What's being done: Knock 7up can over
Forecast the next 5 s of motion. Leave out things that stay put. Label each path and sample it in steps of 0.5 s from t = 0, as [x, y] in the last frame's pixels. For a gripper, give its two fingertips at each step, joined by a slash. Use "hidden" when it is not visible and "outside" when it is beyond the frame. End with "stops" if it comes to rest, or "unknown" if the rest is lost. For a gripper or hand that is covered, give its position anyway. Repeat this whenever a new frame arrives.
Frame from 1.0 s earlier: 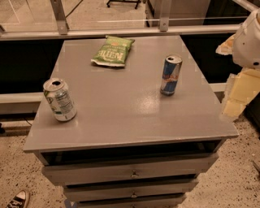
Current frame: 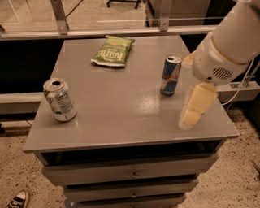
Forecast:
silver and green 7up can: [60, 100] [60, 100] [60, 100] [60, 100] [60, 100] [60, 100] [60, 98] [62, 92] [71, 80] [85, 79] [94, 82]
robot gripper with yellow fingers: [184, 127]/[183, 63] [152, 130]/[155, 70] [131, 132]/[137, 76] [102, 133]/[114, 81] [78, 128]/[95, 79] [57, 122]/[79, 81] [49, 112]/[66, 84] [51, 101]/[62, 83] [60, 90]/[70, 72] [80, 92]/[84, 73] [93, 97]/[93, 76]

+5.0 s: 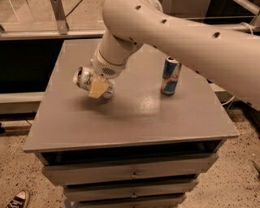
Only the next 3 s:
silver and green 7up can: [94, 82] [97, 86] [100, 91] [99, 88] [99, 82] [98, 73] [97, 67]
robot gripper with yellow fingers: [93, 97]/[93, 76] [98, 101]/[98, 80] [101, 106]/[100, 84] [103, 114]/[101, 75] [105, 115]/[104, 68] [116, 104]/[118, 52] [132, 96]/[139, 36]

